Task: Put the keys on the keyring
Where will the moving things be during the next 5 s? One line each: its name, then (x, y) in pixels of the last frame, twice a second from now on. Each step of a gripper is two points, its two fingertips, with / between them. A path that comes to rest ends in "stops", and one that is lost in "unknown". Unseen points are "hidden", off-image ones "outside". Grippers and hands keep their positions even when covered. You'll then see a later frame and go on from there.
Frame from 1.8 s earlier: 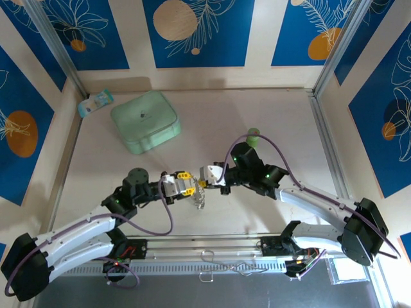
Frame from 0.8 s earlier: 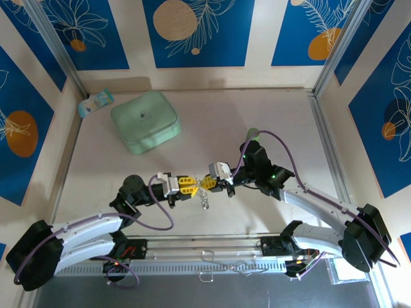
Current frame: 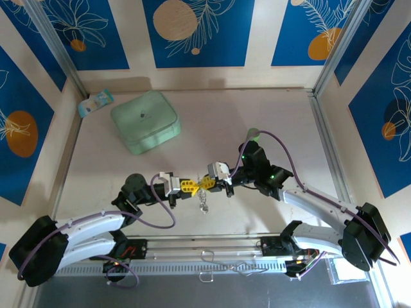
robot's left gripper: (199, 186)/(199, 187) (198, 182)/(198, 182) (196, 184)/(196, 184) (194, 183)/(194, 184) (194, 184)/(194, 185) (194, 185)/(194, 185) (193, 179)/(195, 186) (194, 183)/(196, 189) (196, 185)/(197, 187) stops
robot's right gripper: (200, 186)/(200, 185) (205, 188)/(205, 180) (207, 187)/(207, 180) (206, 189)/(206, 181) (200, 187)/(200, 180) (198, 184)/(198, 180) (198, 183)/(198, 182) (200, 187)/(200, 186) stops

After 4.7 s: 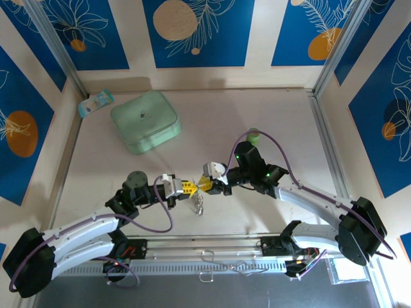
large metal keyring with small rings: (197, 197) (197, 197) (197, 197) (197, 196) (197, 193) (196, 190) (195, 187) stops
key with green tag: hidden hidden hidden hidden hidden hidden (248, 182) (248, 182) (245, 182) (232, 181) (221, 181)
robot's left gripper: (196, 188)/(196, 188) (196, 188)/(196, 188) (195, 185)/(196, 189) (196, 187)/(196, 187) (195, 184)/(195, 184) (195, 174)/(195, 174) stops
robot's right gripper: (200, 188)/(200, 183) (200, 189)/(199, 188) (199, 188)/(199, 187) (200, 188)/(200, 182) (223, 173)/(229, 170) (245, 181)/(253, 183) (249, 173)/(257, 174) (249, 174)/(254, 175) (250, 178)/(251, 178) (237, 176)/(237, 176) (218, 176)/(218, 176)

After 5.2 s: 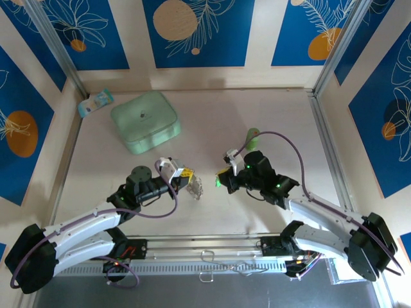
key with green tag: (218, 180) (218, 182) (217, 185) (217, 188) (219, 190) (220, 193) (220, 193) (220, 193) (221, 192) (220, 186) (210, 175)
robot's right gripper: (219, 174)/(219, 174) (218, 174)/(218, 174) (217, 174)/(217, 174) (226, 187)/(228, 187) (228, 189)/(235, 190) (226, 187)/(234, 187) (224, 189)/(229, 189) (225, 190)/(227, 190) (226, 190)/(227, 190) (222, 180)/(222, 180) (209, 171)/(209, 171)

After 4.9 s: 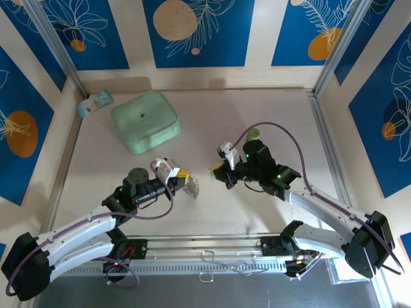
key with green tag: (212, 174) (201, 179) (199, 178) (198, 176) (197, 175) (196, 173) (197, 170) (199, 170) (200, 170) (201, 171) (198, 173)
robot's right gripper: (212, 170)/(213, 170) (201, 174)/(201, 174) (198, 171)/(198, 170) (197, 171)/(197, 171) (196, 171)/(196, 171) (196, 169)/(196, 169) (198, 166)/(199, 165) (198, 167)/(198, 167) (200, 166)/(200, 166) (202, 164)/(202, 164) (197, 170)/(197, 170)

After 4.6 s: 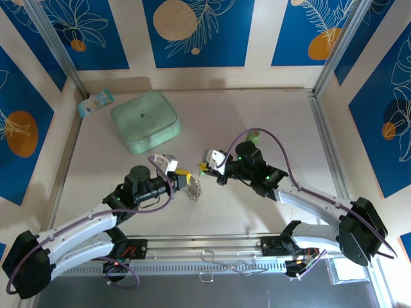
large metal keyring with small rings: (193, 186) (193, 186) (193, 185) (193, 185) (193, 185) (193, 186) (193, 185) (193, 182) (198, 186) stops
key with green tag: (201, 171) (197, 174) (195, 175) (195, 175) (195, 175) (197, 177) (197, 178) (198, 180) (202, 182) (205, 185) (205, 186)
robot's left gripper: (189, 174)/(190, 174) (189, 174)/(190, 174) (189, 173)/(189, 173) (189, 173)/(189, 173) (189, 173)/(189, 173) (189, 174)/(189, 174) (190, 174)/(190, 174) (192, 171)/(192, 172) (196, 174)/(196, 175) (198, 177)/(198, 177) (199, 178)/(199, 179)
robot's right gripper: (201, 166)/(201, 165) (196, 171)/(196, 170) (194, 169)/(195, 168) (194, 169)/(194, 168) (195, 170)/(195, 169) (195, 172)/(195, 171) (195, 175)/(195, 175) (197, 175)/(197, 174) (210, 177)/(210, 169) (205, 179)/(205, 174) (203, 178)/(203, 175)

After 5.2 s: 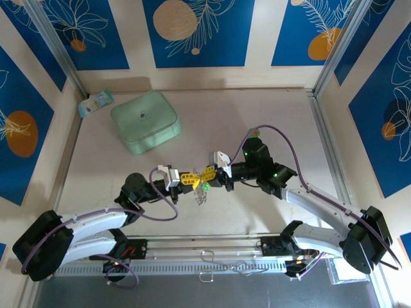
robot's right gripper: (202, 178)/(202, 175) (201, 178)/(201, 177) (202, 178)/(202, 177) (200, 182)/(200, 175) (204, 188)/(205, 177) (201, 180)/(202, 172) (201, 175)/(201, 174) (201, 178)/(201, 178) (215, 177)/(216, 168) (210, 181)/(210, 173) (205, 182)/(205, 176)

